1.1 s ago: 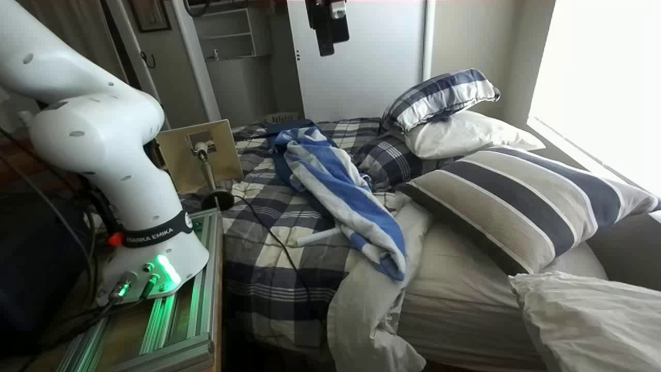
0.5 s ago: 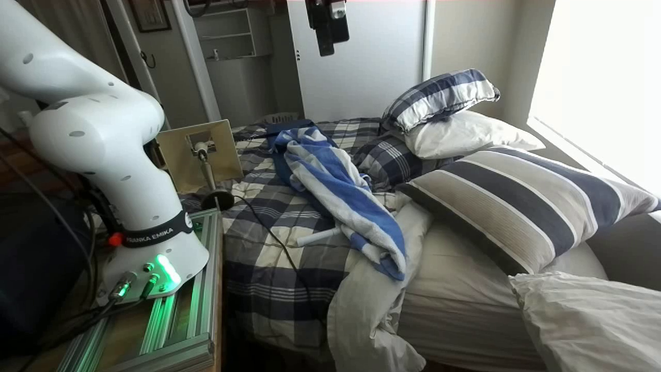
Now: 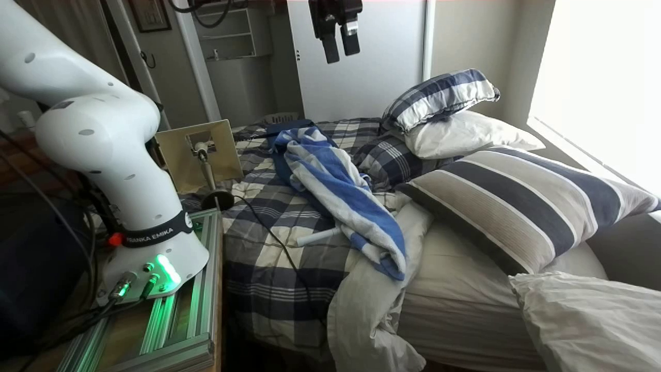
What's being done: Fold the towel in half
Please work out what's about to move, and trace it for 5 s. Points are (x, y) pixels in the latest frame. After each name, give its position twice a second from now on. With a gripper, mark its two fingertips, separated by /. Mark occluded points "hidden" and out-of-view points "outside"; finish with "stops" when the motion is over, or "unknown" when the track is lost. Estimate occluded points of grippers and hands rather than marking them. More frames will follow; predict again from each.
gripper: (353, 54)/(336, 63) (367, 105)/(347, 102) (380, 154)/(359, 142) (380, 154)/(359, 141) (384, 184)/(363, 165) (406, 222)/(385, 199) (423, 252)/(398, 228) (419, 268)/(392, 246) (413, 273)/(390, 258) (398, 269)/(391, 264) (387, 245)/(385, 244)

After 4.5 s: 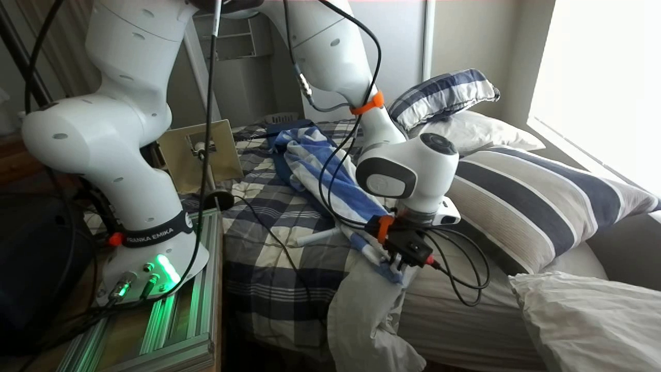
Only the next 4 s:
blue and white striped towel: (341, 197) (337, 189) (333, 181) (329, 174) (326, 168) (323, 163) (322, 157) stops
gripper: (399, 269)/(391, 264) (389, 250)/(387, 248) (361, 194)/(359, 193) (333, 142)/(332, 141) (310, 120)/(309, 120) (311, 119)/(310, 119) (303, 100)/(302, 100) (293, 97)/(291, 98) (295, 97)/(293, 97)

